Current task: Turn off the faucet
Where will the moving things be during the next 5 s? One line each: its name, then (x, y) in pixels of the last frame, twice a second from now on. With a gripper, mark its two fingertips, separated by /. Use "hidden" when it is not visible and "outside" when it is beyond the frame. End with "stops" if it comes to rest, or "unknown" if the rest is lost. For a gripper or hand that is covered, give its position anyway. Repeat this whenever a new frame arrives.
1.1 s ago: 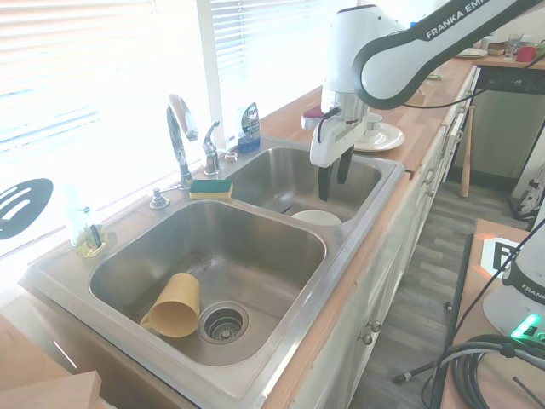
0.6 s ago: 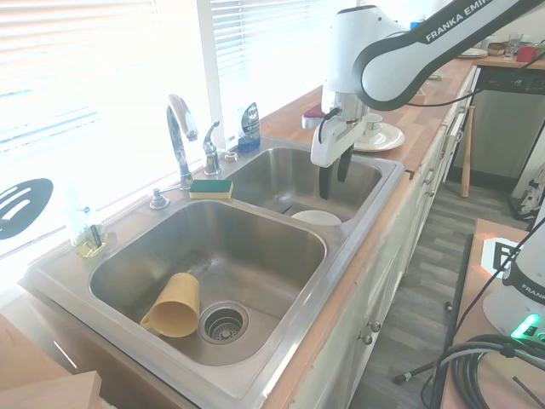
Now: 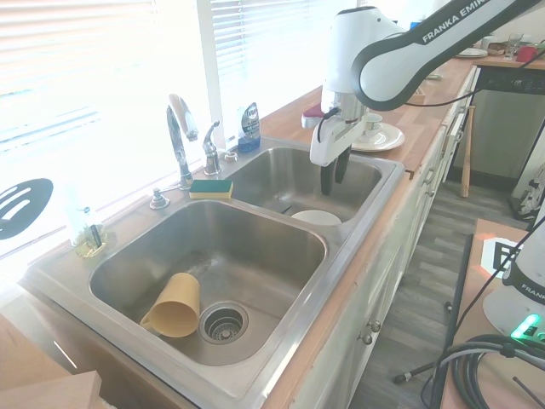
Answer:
robot gripper with black fingers: (326, 195)/(338, 183) (325, 190)/(331, 185) (306, 177)/(309, 176) (259, 150)/(262, 149) (225, 131)/(228, 130) (214, 130)/(217, 128) (212, 125)/(215, 123) (216, 131)/(219, 130) (229, 140)/(232, 138) (257, 150)/(260, 149) (304, 173)/(307, 172)

